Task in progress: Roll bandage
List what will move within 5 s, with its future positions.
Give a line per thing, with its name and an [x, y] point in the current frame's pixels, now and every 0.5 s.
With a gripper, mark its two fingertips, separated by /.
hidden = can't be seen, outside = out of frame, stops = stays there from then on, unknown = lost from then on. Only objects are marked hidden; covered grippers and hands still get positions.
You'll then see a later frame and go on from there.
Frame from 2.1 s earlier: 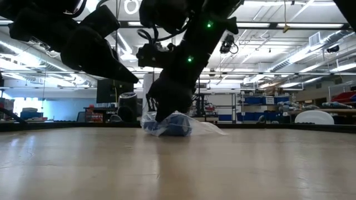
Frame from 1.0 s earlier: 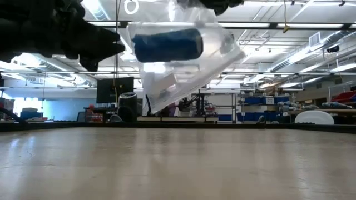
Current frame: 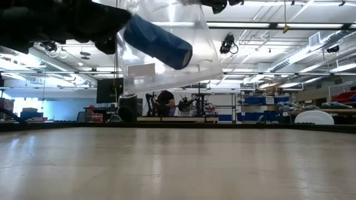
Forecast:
clear zip bag: [168, 42] [172, 64] [162, 79] [162, 88] [162, 83] [162, 81] [163, 91] [159, 100] [155, 108] [155, 120] [156, 123]
blue bandage roll: [158, 42] [167, 69] [158, 84] [157, 95] [159, 88] [160, 86] [162, 99] [158, 108] [152, 116] [153, 122] [154, 123]
robot's left gripper: [133, 18]/[131, 15] [150, 43]/[150, 43] [147, 55]/[147, 55] [143, 60]/[143, 60] [145, 52]/[145, 52] [144, 48]/[144, 48] [148, 55]/[148, 55] [139, 94]/[139, 94] [133, 90]/[136, 93] [126, 77]/[131, 85] [129, 62]/[132, 70]
robot's right gripper: outside [177, 33]/[177, 33] [183, 49]/[183, 49] [204, 68]/[208, 72] [183, 75]/[186, 81] [173, 50]/[173, 50] [174, 67]/[174, 67] [183, 87]/[185, 89] [195, 79]/[197, 81] [201, 95]/[201, 92] [194, 104]/[194, 101]

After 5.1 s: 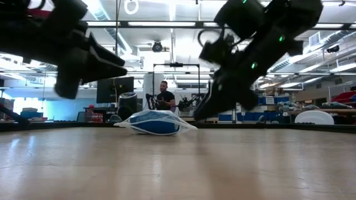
clear zip bag: [156, 123] [163, 99] [172, 69] [177, 47] [177, 37] [175, 36] [177, 44] [181, 52] [185, 61] [189, 68] [195, 68]
blue bandage roll: [154, 123] [161, 95] [169, 60] [175, 35] [176, 32] [175, 43] [175, 59] [180, 70] [184, 80] [189, 88] [196, 87]
robot's left gripper: [124, 63]/[127, 72] [111, 55]/[113, 64] [110, 23]/[112, 23] [127, 16]/[128, 13] [137, 6]/outside outside [138, 7]/[138, 7] [141, 29]/[141, 29] [155, 29]/[155, 29] [159, 28]/[159, 28] [160, 28]/[160, 28]
robot's right gripper: [194, 116]/[194, 112] [182, 135]/[182, 134] [190, 46]/[190, 46] [202, 13]/[202, 14] outside outside [233, 4]/[231, 15] [199, 3]/[198, 13] [163, 10]/[164, 16] [163, 25]/[164, 27] [167, 28]/[167, 28]

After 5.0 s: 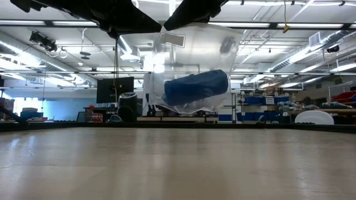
clear zip bag: [195, 68] [196, 66] [197, 63] [193, 69] [190, 74] [186, 78] [183, 79] [185, 79] [187, 80] stops
blue bandage roll: [196, 87] [197, 87] [199, 83] [192, 91] [188, 97] [183, 101] [178, 103] [183, 104] [187, 107] [183, 107] [182, 106]
robot's right gripper: [167, 28]/[167, 28] [165, 19]/[165, 23] [162, 21]/[162, 21] [169, 25]/[169, 25] [183, 32]/[183, 33] [207, 41]/[207, 42] [225, 52]/[225, 52] [232, 48]/[231, 50] [237, 49]/[235, 53] [217, 19]/[215, 28] [217, 16]/[215, 25]

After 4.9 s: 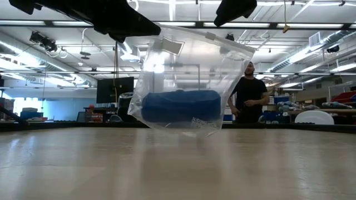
clear zip bag: [187, 81] [188, 80] [196, 73] [194, 76] [193, 77] [192, 77] [195, 73] [203, 54] [219, 28] [262, 4] [346, 0]
blue bandage roll: [181, 107] [182, 105] [192, 98] [188, 100] [186, 102] [185, 103] [188, 97] [196, 78] [215, 52] [264, 25] [353, 0]
robot's left gripper: [159, 31]/[159, 31] [159, 31]/[159, 31] [162, 24]/[162, 24] [162, 25]/[162, 25] [162, 26]/[162, 26] [162, 26]/[162, 26] [162, 25]/[162, 25] [169, 5]/[169, 4] outside outside outside
robot's right gripper: [218, 17]/[215, 25] [215, 14]/[213, 23] [209, 30]/[209, 37] [209, 33]/[209, 34] [222, 41]/[221, 42] [241, 50]/[240, 51] [244, 26]/[241, 32] outside/[211, 11] [214, 4]/[214, 4] outside outside

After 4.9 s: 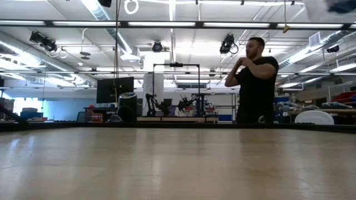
robot's left gripper: outside outside [146, 0]/outside [146, 3]/outside [146, 2]/outside [146, 2]/outside [146, 3]/outside [139, 24]/[139, 19] [132, 39]/[131, 37] [129, 37]/[127, 34] [129, 37]/[128, 34]
robot's right gripper: outside outside outside outside outside outside outside outside/[345, 37] [352, 39]/[322, 46] outside/[352, 65] [349, 74]/[346, 75]

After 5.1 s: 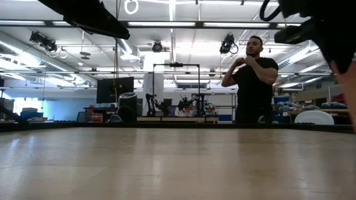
clear zip bag: hidden [311, 44] [247, 55] [183, 66] [157, 71] [154, 74] [152, 78] [152, 78] [162, 82] [180, 89] [180, 90]
orange plastic bin: [355, 92] [306, 81] [247, 85] [187, 89] [164, 91] [156, 92] [150, 94] [149, 94] [161, 97] [180, 101] [180, 102]
robot's left gripper: [129, 36]/[128, 34] [129, 37]/[128, 34] [129, 39]/[127, 36] [128, 42]/[127, 40] [117, 48]/[112, 44] [111, 11]/[107, 7] [94, 39]/[89, 35] [55, 79]/[47, 74] [96, 73]/[91, 69] [121, 60]/[118, 56] [105, 29]/[100, 26]
robot's right gripper: [338, 75]/[335, 75] [249, 79]/[249, 79] [193, 63]/[193, 63] [187, 59]/[186, 58] [217, 42]/[216, 42] [235, 86]/[235, 86] [223, 70]/[223, 70] [233, 73]/[233, 73] [228, 53]/[228, 53] [212, 70]/[212, 70] [239, 22]/[239, 22]

